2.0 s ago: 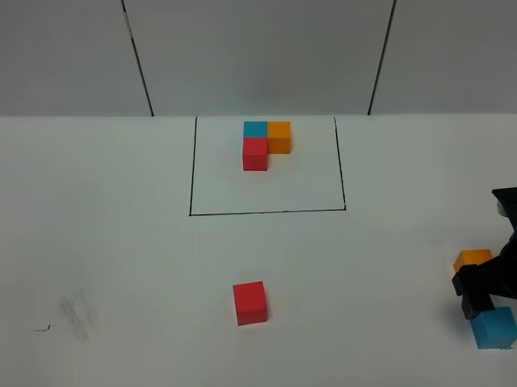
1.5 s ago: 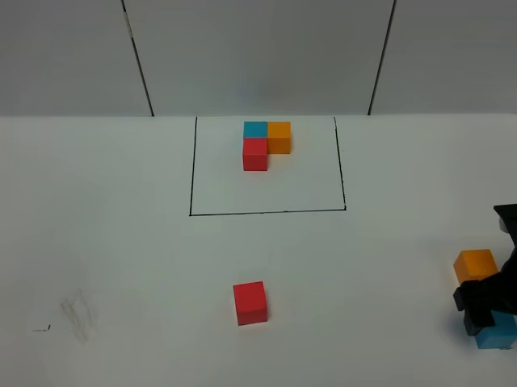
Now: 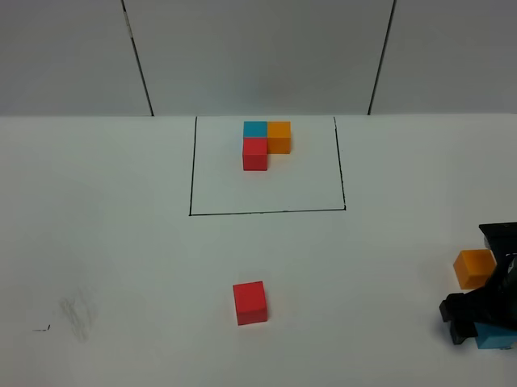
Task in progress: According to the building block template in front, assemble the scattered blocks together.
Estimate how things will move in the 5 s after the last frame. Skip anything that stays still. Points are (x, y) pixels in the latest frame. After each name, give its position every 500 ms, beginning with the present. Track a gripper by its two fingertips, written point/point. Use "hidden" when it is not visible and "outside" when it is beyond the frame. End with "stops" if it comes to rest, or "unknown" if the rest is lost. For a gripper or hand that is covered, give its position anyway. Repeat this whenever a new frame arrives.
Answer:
blue cube: (494, 327) (494, 327) (491, 327) (493, 315) (495, 303) (497, 292) (451, 267) (408, 245) (385, 239) (354, 234) (313, 231)
black robot gripper: (458, 342)/(515, 339) (461, 338)/(515, 336) (473, 336)/(511, 333) (475, 323)/(512, 320) (478, 310)/(514, 308) (480, 296)/(515, 295) (434, 273)/(471, 271) (390, 253)/(428, 250) (365, 246)/(404, 241) (334, 241)/(373, 234) (293, 239)/(333, 231)

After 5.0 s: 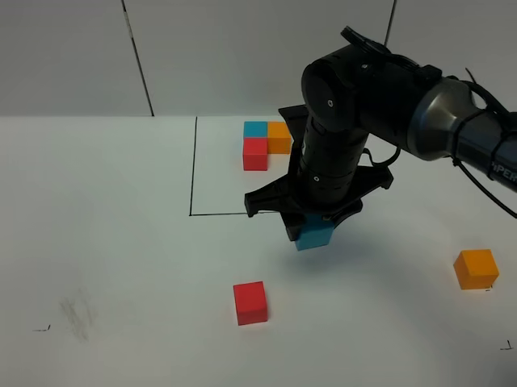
blue cube: (313, 231) (288, 249) (259, 236) (256, 237) (254, 241) (256, 250) (255, 256) (253, 264) (252, 271) (247, 271) (242, 272)
black robot gripper: (293, 239)/(333, 231) (269, 258)/(307, 249) (242, 244)/(277, 235) (238, 246)/(273, 238) (236, 250)/(272, 243) (238, 259)/(273, 252) (237, 265)/(272, 258) (236, 273)/(270, 265) (234, 280)/(269, 272) (228, 280)/(264, 272) (224, 281)/(259, 272)

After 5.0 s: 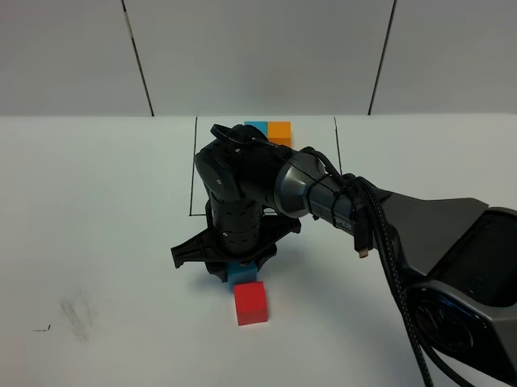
blue cube: (242, 272) (241, 273) (243, 279) (250, 273) (254, 270) stops
red cube: (250, 303) (250, 303) (252, 302) (259, 296) (262, 293) stops
black robot gripper: (224, 281)/(259, 272) (222, 281)/(258, 273) (226, 290)/(261, 279) (233, 285)/(268, 274) (237, 283)/(272, 271) (236, 284)/(275, 271) (222, 279)/(286, 259) (233, 214)/(308, 185) (312, 95)/(389, 63) outside outside

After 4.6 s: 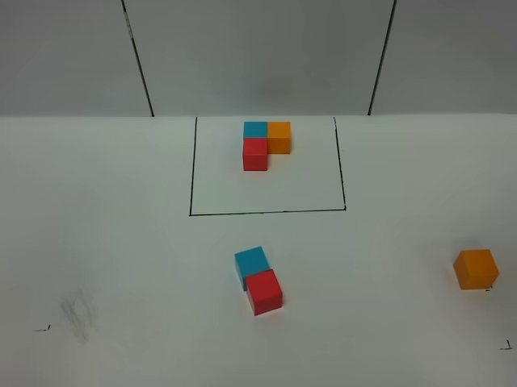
black robot gripper: outside outside outside outside outside outside outside outside (483, 247)/(515, 247) (467, 253)/(515, 254) (462, 256)/(511, 257)

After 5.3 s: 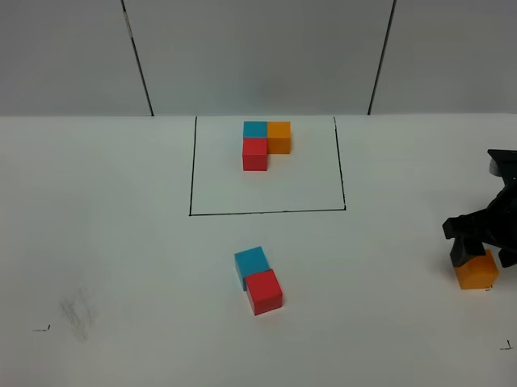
orange cube: (476, 269) (470, 270) (469, 270) (472, 267) (482, 255) (480, 242) (428, 228) (394, 220) (362, 237) (335, 248) (308, 252)
black robot gripper: (456, 265)/(505, 265) (440, 276)/(491, 273) (442, 278)/(488, 274) (452, 276)/(489, 271) (463, 265)/(498, 256) (466, 256)/(490, 239) (421, 248)/(434, 223) (390, 243)/(398, 216) (361, 258)/(365, 232) (335, 268)/(334, 242) (309, 270)/(305, 244)

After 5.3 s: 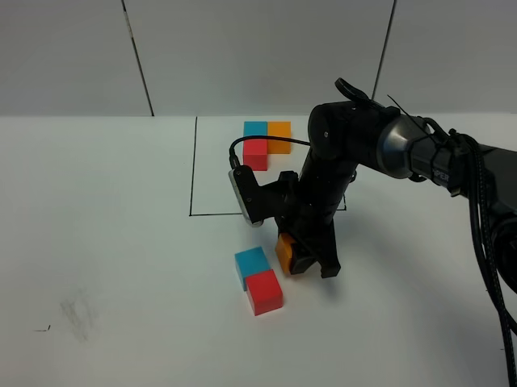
orange cube: (293, 254) (288, 257) (285, 253) (281, 251) (281, 259) (279, 257) stops
black robot gripper: (295, 272)/(288, 246) (291, 275)/(283, 249) (289, 271)/(279, 246) (284, 270)/(275, 244) (285, 279)/(276, 253) (283, 277)/(274, 251) (280, 273)/(271, 247) (283, 281)/(272, 243) (285, 268)/(279, 226) (285, 249)/(296, 222) (284, 237)/(311, 226)

